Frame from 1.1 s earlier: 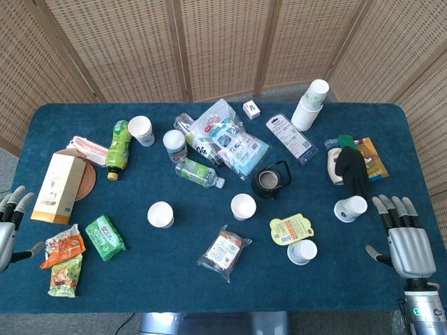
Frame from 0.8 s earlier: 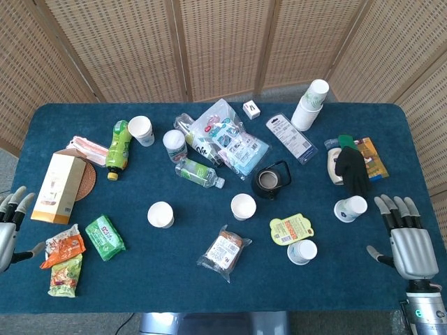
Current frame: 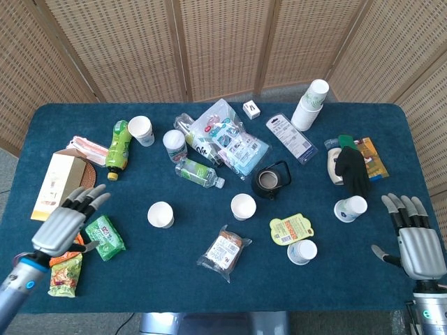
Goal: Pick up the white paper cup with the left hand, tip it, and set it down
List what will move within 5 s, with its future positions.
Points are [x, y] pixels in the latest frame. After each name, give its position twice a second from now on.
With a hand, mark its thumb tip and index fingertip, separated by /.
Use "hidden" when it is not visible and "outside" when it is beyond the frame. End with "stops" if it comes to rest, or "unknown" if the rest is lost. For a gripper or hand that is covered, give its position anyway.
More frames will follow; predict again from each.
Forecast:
white paper cup: [161, 215] [161, 215] [161, 215] [161, 215] [161, 216] [171, 218] [189, 218] [182, 216] [176, 216] stops
left robot hand: [98, 243]/[110, 195] [139, 236]/[158, 193] [165, 233]/[184, 192] [166, 232]/[184, 191] [167, 231]/[183, 192] [177, 230]/[188, 191] [195, 228]/[199, 187] [185, 226]/[190, 187] [173, 231]/[185, 189] [180, 234]/[195, 194] [185, 234]/[198, 198]
right robot hand: [373, 246]/[383, 197] [374, 246]/[386, 196] [378, 245]/[390, 195] [379, 244]/[393, 194] [379, 245]/[393, 194] [378, 245]/[391, 195] [377, 245]/[390, 195] [377, 246]/[389, 196] [376, 246]/[388, 196] [378, 245]/[391, 195] [380, 244]/[394, 194]

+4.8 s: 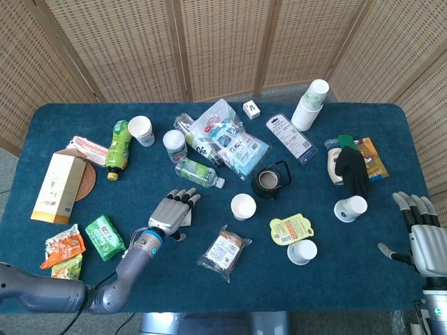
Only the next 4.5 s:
white paper cup: [176, 216] [176, 216] [177, 216] [183, 213] [190, 208] [187, 210] [182, 214] [174, 224] stops
left robot hand: [185, 236]/[200, 196] [184, 231]/[196, 200] [185, 228]/[193, 204] [192, 224]/[198, 198] [200, 218]/[202, 190] [198, 219]/[198, 191] [193, 224]/[195, 195] [189, 228]/[192, 194] [179, 224]/[183, 189] [118, 229]/[126, 188]

